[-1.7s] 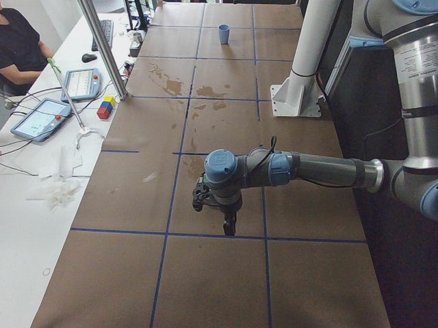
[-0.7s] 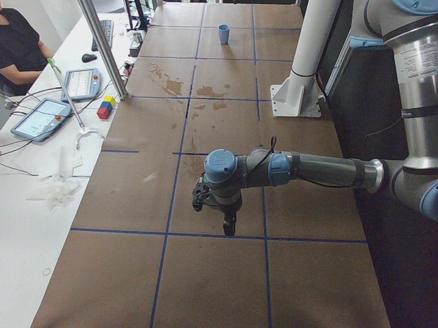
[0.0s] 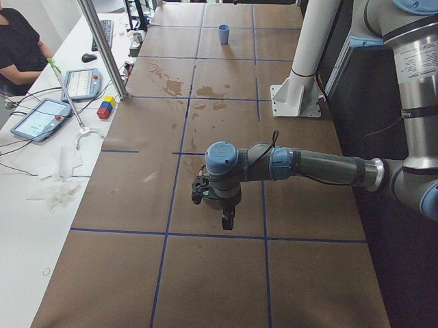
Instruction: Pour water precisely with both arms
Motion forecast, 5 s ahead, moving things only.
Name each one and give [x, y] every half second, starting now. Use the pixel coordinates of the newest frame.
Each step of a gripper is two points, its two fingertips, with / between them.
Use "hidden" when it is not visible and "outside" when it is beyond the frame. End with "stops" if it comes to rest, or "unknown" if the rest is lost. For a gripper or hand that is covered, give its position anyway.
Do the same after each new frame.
robot's left gripper: [231, 226]/[234, 202] [230, 224]/[233, 201] [219, 223]/[223, 200] [211, 212]/[211, 192] [215, 206]/[216, 187] [213, 207]/[214, 189] [213, 208]/[214, 192] [214, 204]/[215, 197] [213, 197]/[213, 196] [206, 163]/[206, 162] [214, 126]/[214, 125]

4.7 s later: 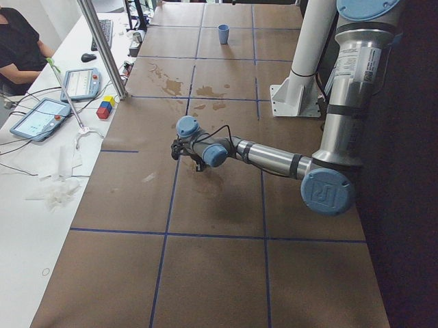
robot's left gripper: [208, 145]/[208, 145] [218, 115]/[218, 115] [217, 104]/[217, 103] [216, 101]/[216, 101] [215, 104]/[215, 103] [214, 105]/[214, 97] [212, 100]/[213, 86] [213, 101]/[213, 86] [215, 106]/[215, 91] stops
robot's right gripper: [235, 6]/[231, 2] [235, 6]/[231, 3] [235, 7]/[231, 3] [235, 7]/[231, 3] [235, 7]/[230, 4] [234, 7]/[230, 4] [233, 9]/[230, 6] [234, 16]/[231, 13] [234, 22]/[233, 17] [232, 33]/[232, 27] [231, 33]/[231, 26]

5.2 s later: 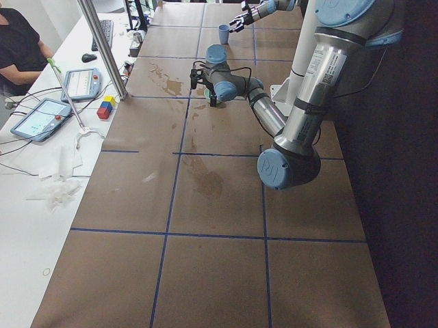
robot's right gripper: [230, 32]/[230, 25] [229, 32]/[229, 25] [228, 34]/[228, 27] [227, 34]/[228, 28] [228, 37]/[228, 30] [228, 38]/[227, 31] [226, 37]/[226, 30] [224, 38]/[224, 31] [222, 37]/[223, 30] stops

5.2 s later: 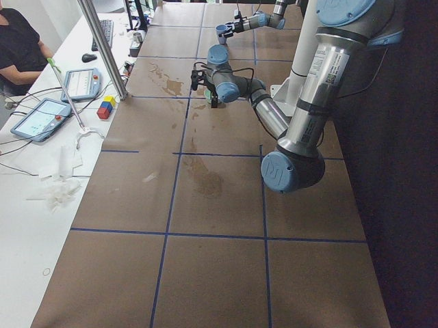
blue cup: [221, 34] [219, 38] [217, 41] [215, 46] [214, 53] [213, 59] [214, 62] [214, 64] stops
robot's right gripper: [219, 36]/[220, 29] [220, 34]/[219, 28] [217, 39]/[216, 32] [211, 49]/[209, 42] [208, 57]/[206, 50] [210, 65]/[208, 56] [210, 69]/[208, 60] [209, 71]/[207, 59] [209, 73]/[206, 60] stops

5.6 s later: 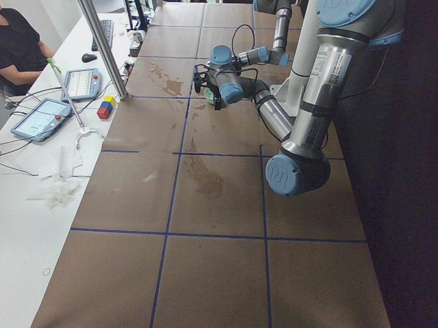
blue cup: [215, 67] [215, 67] [215, 66] [215, 66] [214, 65] [215, 65] [215, 65] [216, 66] [217, 60] [219, 51] [220, 42]
robot's right gripper: [212, 75]/[208, 63] [212, 76]/[208, 64] [212, 76]/[208, 65] [211, 75]/[207, 65] [211, 74]/[207, 65] [212, 73]/[208, 64] [212, 74]/[208, 62] [211, 73]/[208, 60] [213, 66]/[211, 54] [216, 56]/[215, 46] [217, 43]/[217, 35]

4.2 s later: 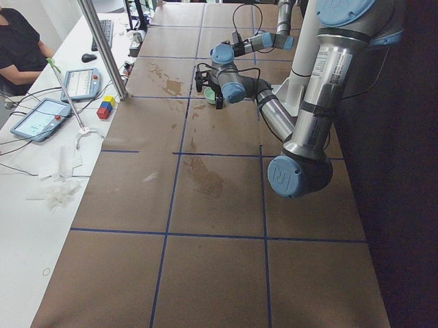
blue cup: [218, 57] [219, 47] [220, 38] [220, 32] [218, 29] [218, 31] [217, 33] stops
robot's right gripper: [215, 62]/[213, 51] [216, 50]/[215, 41] [218, 38]/[218, 31] [218, 33]/[219, 27] [215, 30]/[216, 24] [214, 32]/[216, 26] [214, 34]/[215, 28] [215, 34]/[216, 28] [216, 33]/[217, 27] [215, 31]/[215, 25] [212, 26]/[213, 21]

